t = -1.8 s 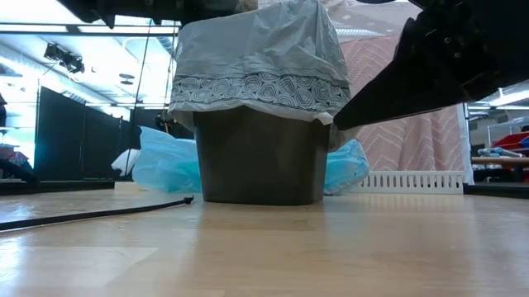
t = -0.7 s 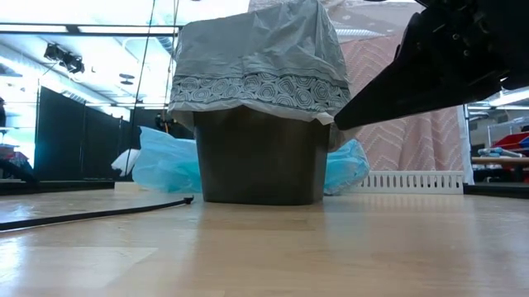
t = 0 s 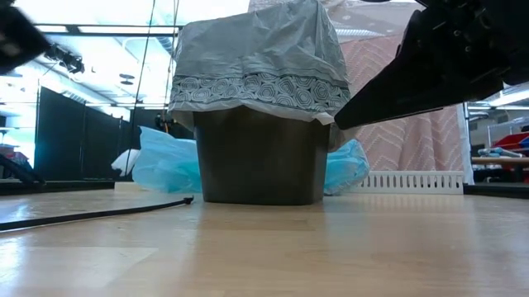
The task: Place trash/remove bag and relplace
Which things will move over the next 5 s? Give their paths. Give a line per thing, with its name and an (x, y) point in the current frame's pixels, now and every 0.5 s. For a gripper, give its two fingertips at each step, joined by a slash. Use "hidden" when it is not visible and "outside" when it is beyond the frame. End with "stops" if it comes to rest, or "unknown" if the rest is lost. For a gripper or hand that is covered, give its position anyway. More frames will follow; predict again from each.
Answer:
robot's left gripper: outside outside outside outside outside outside outside (252, 2)/(252, 0) (254, 10)/outside outside (145, 47)/(132, 28)
robot's right gripper: (333, 110)/(336, 112) (332, 111)/(335, 113) (328, 112)/(332, 114) (325, 114)/(329, 115) (325, 115)/(329, 117) (324, 113)/(329, 116) (326, 115)/(330, 119) (326, 115)/(330, 119) (332, 111)/(337, 116) (337, 109)/(340, 115) (347, 129)/(351, 134)

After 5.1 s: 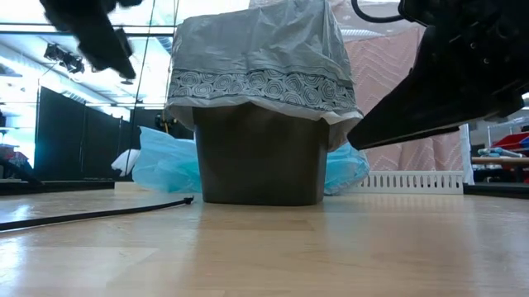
black zip tie: (96, 214) (96, 214) (96, 214) (96, 214) (89, 209) (81, 203) (79, 203) (80, 205) (80, 205) (80, 205) (84, 199)
robot's left gripper: (136, 77)/(128, 62) (147, 157)/(153, 144) (165, 184)/(174, 174) (186, 202)/(197, 199) (176, 210)/(177, 210) (132, 201)/(133, 202) (132, 171)/(132, 171) (133, 170)/(133, 171) (135, 174)/(133, 178) (125, 198)/(125, 200) (133, 201)/(133, 201)

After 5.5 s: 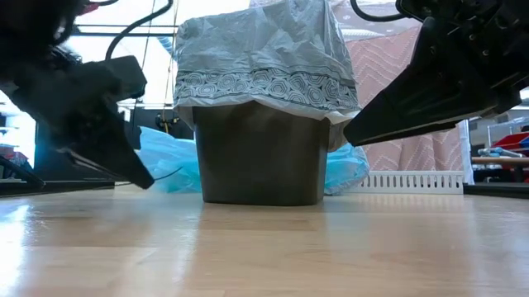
robot's left gripper: (148, 180)/(148, 180) (150, 50)/(149, 46) outside outside outside outside outside (273, 19)/(273, 18) (277, 20)/(274, 11) outside (261, 35)/(256, 25)

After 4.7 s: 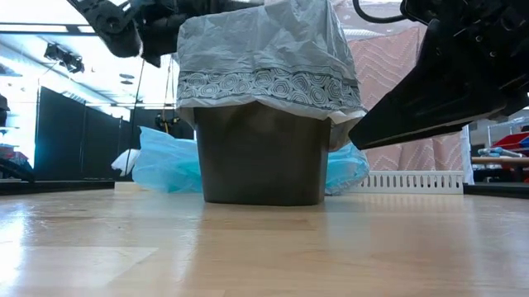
dark gray trash bin: (263, 109) (263, 109) (263, 109) (263, 109) (263, 109) (263, 109) (263, 109) (263, 109) (263, 109) (263, 109) (286, 99)
white patterned trash bag: (269, 60) (268, 60) (268, 60) (268, 60) (268, 60) (267, 60) (266, 59) (264, 58) (264, 50) (264, 49) (293, 33)
robot's left gripper: (268, 19)/(262, 7) (258, 11)/(253, 1) outside outside outside outside outside outside outside (213, 45)/(212, 39) (226, 40)/(224, 33)
robot's right gripper: (347, 126)/(352, 133) (344, 124)/(350, 131) (355, 113)/(360, 111) (427, 128)/(429, 129) (400, 95)/(408, 120) (358, 99)/(371, 123) (332, 113)/(347, 135) (318, 117)/(319, 119) (322, 83)/(322, 83) (319, 81)/(319, 81) outside

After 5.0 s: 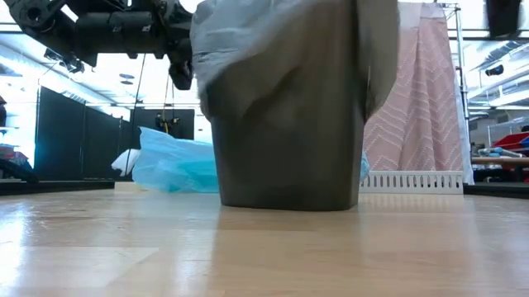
dark gray trash bin: (286, 99) (288, 97) (308, 95) (342, 94) (355, 95) (333, 98) (312, 101) (363, 97) (368, 94) stops
white patterned trash bag: (293, 33) (293, 19) (300, 13) (320, 9) (328, 11) (316, 14) (304, 18) (317, 20) stops
robot's left gripper: (226, 40)/(224, 33) (226, 37)/(225, 31) (227, 30)/(226, 23) (262, 45)/(261, 37) (259, 69)/(259, 68) (252, 85)/(252, 84) (223, 122)/(224, 121) (274, 95)/(275, 93) (252, 121)/(252, 120) (221, 120)/(222, 117) (242, 128)/(243, 115)

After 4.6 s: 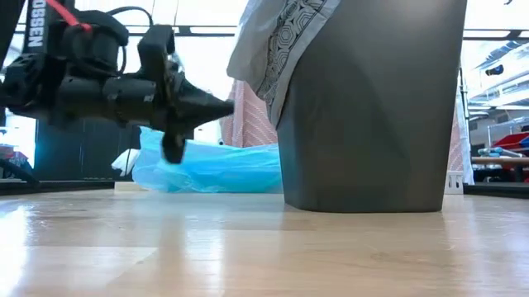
dark gray trash bin: (368, 94) (368, 94) (368, 94) (403, 94) (450, 95) (450, 95) (449, 95) (449, 95) (458, 95) (463, 95) (463, 95)
white patterned trash bag: (314, 21) (314, 21) (315, 21) (336, 24) (360, 27) (344, 20) (327, 13) (331, 11) (341, 9) (342, 6) hidden
robot's left gripper: (231, 110)/(231, 105) (244, 129)/(245, 115) (261, 155)/(265, 142) (315, 154)/(319, 139) (309, 128)/(309, 107) (298, 110)/(298, 90) (314, 82)/(313, 60) (325, 60)/(321, 37) (330, 29)/(330, 27) (320, 31)/(320, 31) outside

